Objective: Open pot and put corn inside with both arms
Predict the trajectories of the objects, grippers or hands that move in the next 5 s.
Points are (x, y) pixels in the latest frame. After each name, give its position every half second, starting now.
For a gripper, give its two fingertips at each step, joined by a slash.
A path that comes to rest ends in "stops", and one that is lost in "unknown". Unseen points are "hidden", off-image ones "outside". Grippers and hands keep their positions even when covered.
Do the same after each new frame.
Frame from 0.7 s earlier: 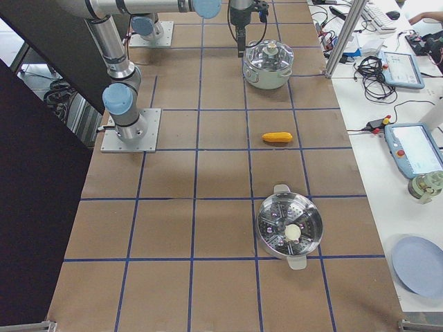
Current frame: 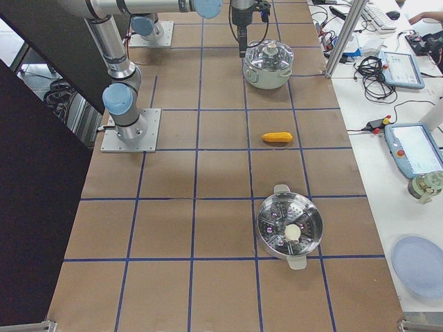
yellow corn cob: (277, 137) (277, 137) (277, 137) (277, 137) (277, 136) (277, 126) (274, 92) (271, 58) (269, 61) (267, 64) (267, 65)
glass pot lid with knob: (269, 53) (269, 53) (269, 53) (269, 53) (269, 53) (269, 53) hidden hidden hidden (255, 33) (255, 33)
right gripper: (242, 57)/(242, 50) (257, 86)/(257, 79) (271, 115)/(271, 108) (280, 135)/(280, 128) (280, 138)/(280, 132) (279, 129)/(279, 123) (276, 95)/(276, 90) (273, 62)/(273, 56) (270, 64)/(270, 58) (268, 67)/(268, 61) (261, 65)/(261, 59)

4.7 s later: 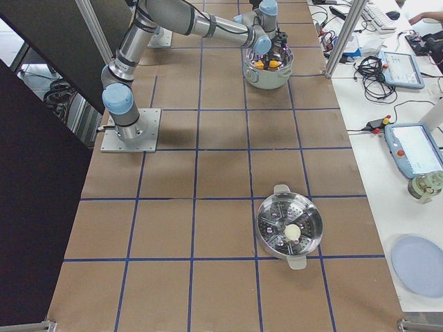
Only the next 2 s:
right gripper: (267, 68)/(267, 62) (257, 63)/(257, 57) (247, 59)/(247, 52) (238, 54)/(238, 48) (236, 56)/(236, 50)

